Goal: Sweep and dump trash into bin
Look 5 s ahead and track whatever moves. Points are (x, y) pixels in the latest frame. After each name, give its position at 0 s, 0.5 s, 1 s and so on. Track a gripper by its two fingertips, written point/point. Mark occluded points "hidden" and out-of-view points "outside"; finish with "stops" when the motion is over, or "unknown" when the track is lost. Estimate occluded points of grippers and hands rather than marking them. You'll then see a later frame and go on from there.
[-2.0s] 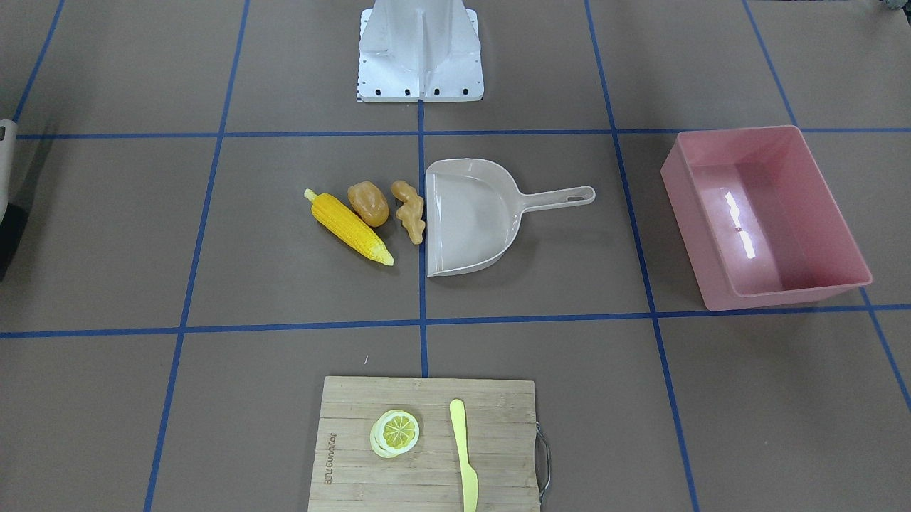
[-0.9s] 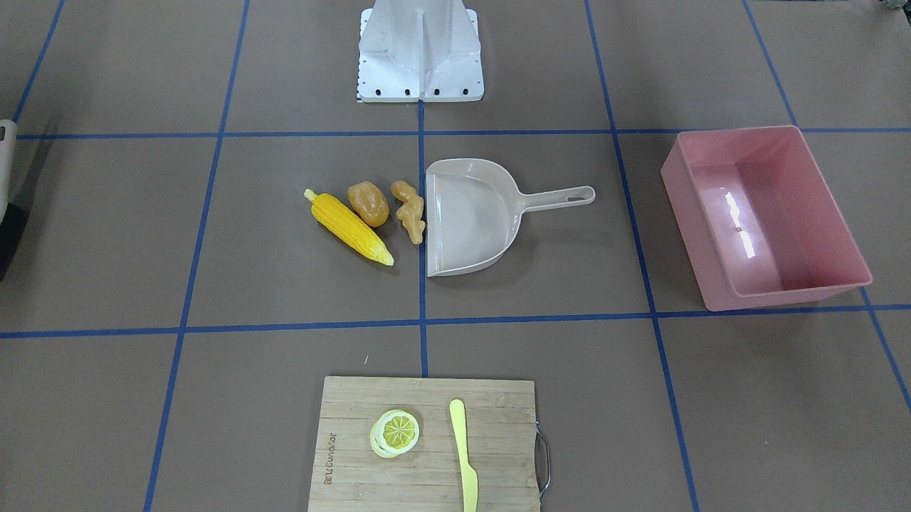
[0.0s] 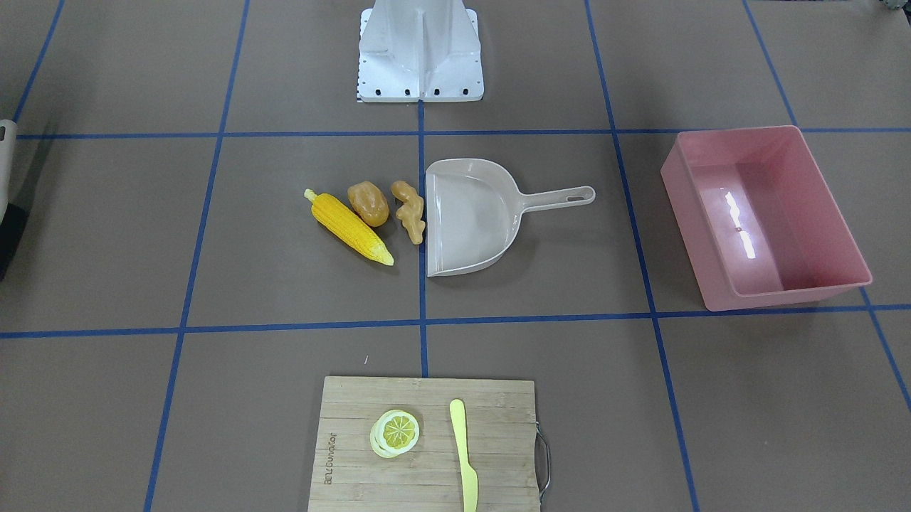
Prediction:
white brush with black bristles: (4, 203) (4, 203) (4, 203) (4, 203) (4, 203) (4, 203) (4, 203) (4, 203) (6, 203) (29, 200) (94, 190)
robot's left gripper: outside outside/(878, 175) (772, 243)/(722, 206) (643, 240)/(611, 193) (581, 213)/(558, 164) (555, 204)/(539, 156) (566, 216)/(553, 171) (546, 232)/(535, 188) (540, 228)/(531, 185) (537, 227)/(528, 185) (527, 224)/(519, 184)
robot's right gripper: outside outside outside outside outside outside (10, 150)/outside (27, 149)/outside (23, 150)/outside (32, 140)/(18, 141) (77, 111)/(62, 113)

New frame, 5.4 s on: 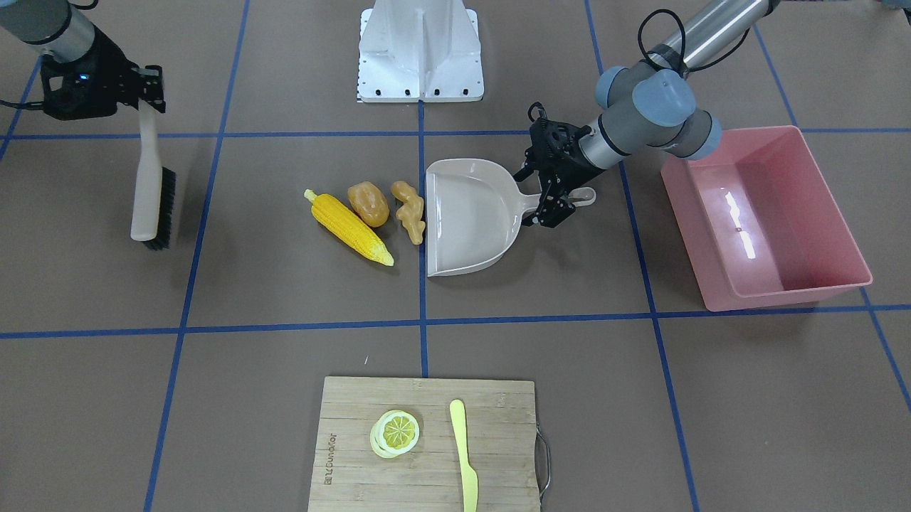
yellow corn cob: (350, 228) (350, 228) (351, 228) (359, 231) (367, 234) (377, 236) (400, 236) (409, 235) (414, 235) (393, 236) (371, 238)
brown potato: (369, 203) (369, 203) (370, 203) (379, 199) (389, 195) (399, 191) (413, 183) (420, 179) (427, 175) (436, 173) (446, 171)
tan ginger root: (408, 212) (408, 212) (409, 212) (414, 209) (419, 207) (426, 205) (455, 210) stops
white brush with black bristles: (149, 182) (213, 181) (273, 181) (298, 185) (324, 190) (349, 192) (375, 179) (394, 178) (412, 176) (424, 175) (436, 174)
robot's right gripper: (162, 110)/(147, 112) (249, 108)/(235, 109) (276, 111)/(261, 112) (294, 126)/(279, 126) (312, 135)/(298, 136) (353, 127)/(340, 128) (382, 112)/(368, 113) (401, 113)/(388, 113) (422, 111)/(408, 112) (443, 105)/(429, 105) (467, 98)/(453, 98)

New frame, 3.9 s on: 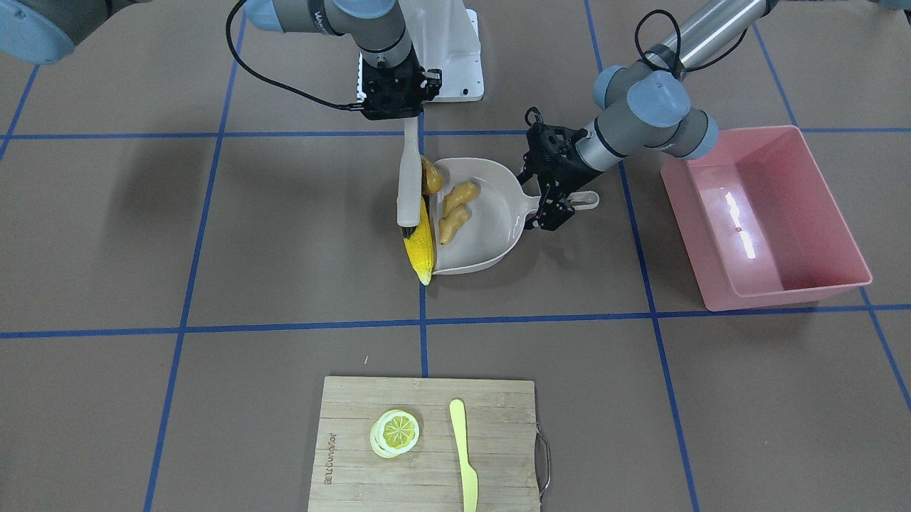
yellow corn cob: (417, 235) (396, 236) (374, 238) (353, 239) (346, 241) (339, 242) (343, 242) (369, 239) (396, 236) (410, 235) (418, 235)
brown potato: (426, 175) (435, 173) (445, 171) (454, 169) stops
white brush with black bristles: (410, 176) (422, 175) (435, 174) (446, 174) (380, 198) (314, 221) (277, 235) (308, 225) (339, 216) (357, 209) (377, 204)
robot's right gripper: (420, 112)/(407, 113) (439, 105)/(426, 106) (464, 99)/(450, 100) (468, 95)/(454, 95) (385, 135)/(370, 135) (280, 155)/(265, 155) (278, 165)/(263, 167) (314, 156)/(300, 158) (335, 147)/(321, 150) (351, 141)/(337, 144) (373, 140)/(359, 143)

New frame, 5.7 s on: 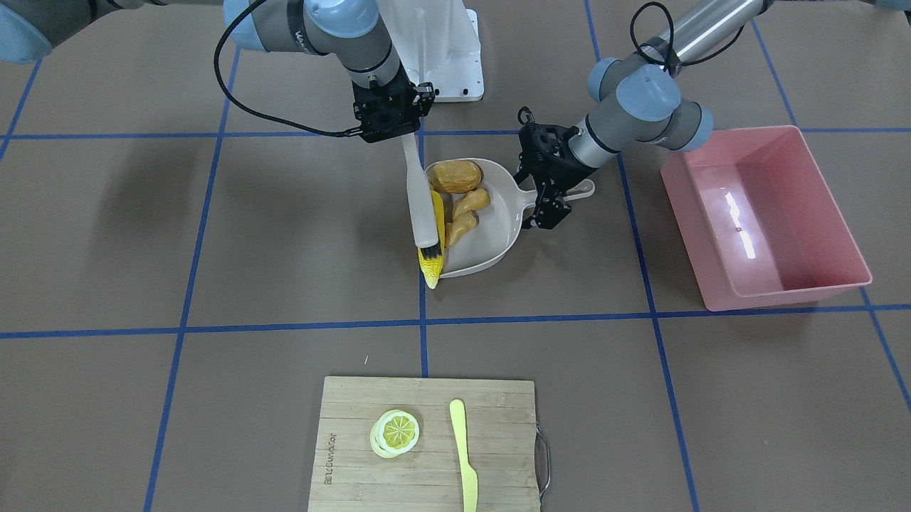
brown potato: (457, 176) (463, 177) (469, 178) (475, 181) (481, 185) (481, 185) (480, 184) (478, 182) stops
tan ginger root: (465, 215) (469, 216) (472, 217) (476, 222) (479, 227) (480, 228) (480, 226) (478, 225) stops
white brush with black bristles: (420, 196) (434, 192) (448, 187) (459, 184) (469, 181) (429, 179) (355, 208) (227, 235) (85, 259) (18, 262) (3, 249)
robot's left gripper: (523, 226)/(512, 187) (524, 227)/(513, 188) (524, 227)/(513, 188) (524, 227)/(513, 188) (524, 227)/(514, 189) (524, 227)/(514, 188) (521, 225)/(512, 193) (517, 218)/(512, 203) (515, 214)/(513, 206) stops
robot's right gripper: (413, 132)/(400, 135) (436, 126)/(423, 129) (444, 119)/(431, 123) (463, 120)/(450, 123) (468, 109)/(453, 113) (435, 100)/(420, 103) (332, 143)/(316, 145) (192, 182)/(175, 183) (79, 190)/(62, 190) (30, 186)/(13, 186) (16, 177)/(0, 177)

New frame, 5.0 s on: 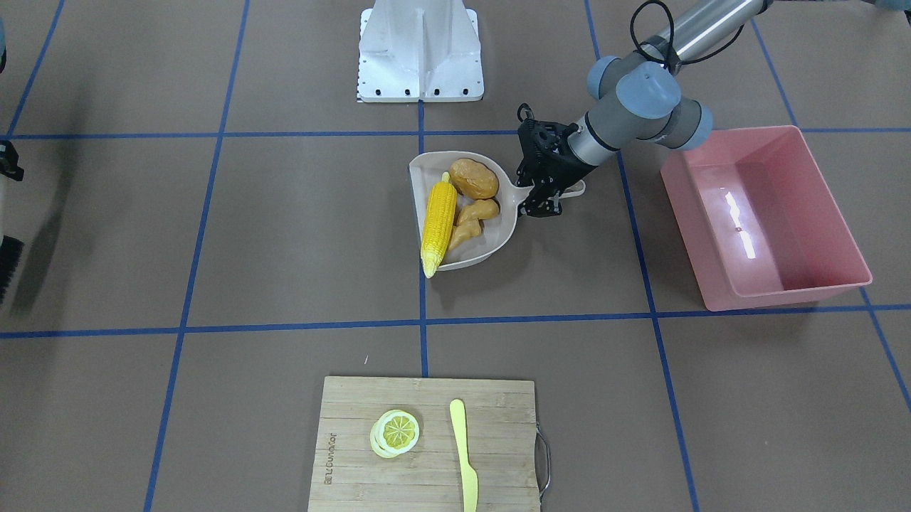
yellow corn cob: (438, 223) (440, 210) (523, 201) (615, 192) (703, 183) (779, 174) (832, 171) (832, 182) (815, 196) (771, 214) (728, 231)
brown potato: (474, 178) (477, 165) (548, 156) (627, 148) (703, 141) (770, 132) (823, 131) (844, 145) (843, 170) (807, 210) (772, 250)
tan ginger root: (471, 222) (474, 209) (557, 197) (648, 185) (735, 172) (809, 160) (864, 155) (879, 168) (868, 193) (819, 233) (769, 274)
light grey dustpan: (473, 208) (474, 196) (553, 188) (640, 181) (724, 173) (796, 163) (849, 159) (862, 169) (871, 177) (875, 182) (879, 188)
white brush with black bristles: (3, 249) (3, 237) (3, 233) (4, 229) (4, 226) stops
robot's left gripper: (512, 208)/(512, 208) (515, 198)/(515, 197) (571, 180)/(571, 179) (674, 179)/(674, 179) (761, 141)/(760, 140) (838, 120)/(838, 120) (885, 129)/(884, 129) outside outside outside outside
robot's right gripper: (16, 176)/(1, 176) (14, 165)/outside (14, 161)/outside (17, 161)/(2, 162) (19, 163)/(4, 163) (24, 163)/outside (29, 167)/outside outside outside outside outside

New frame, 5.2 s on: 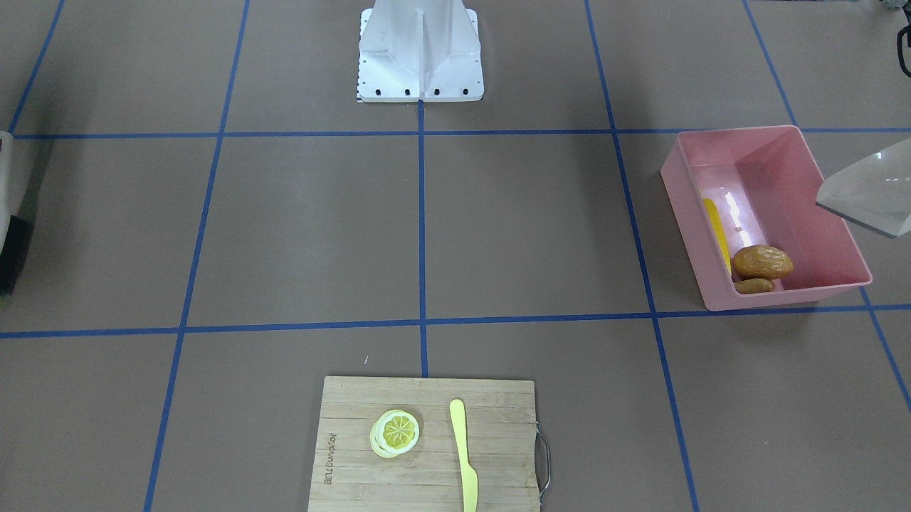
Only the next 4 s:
light grey dustpan: (880, 189) (842, 187) (771, 188) (682, 191) (593, 195) (513, 211) (499, 218) (496, 224) (493, 230)
robot's left gripper: outside outside (802, 174)/(801, 173) (692, 188)/(691, 188) (598, 194)/(598, 194) (550, 212)/(549, 211) (534, 225)/(534, 224) stops

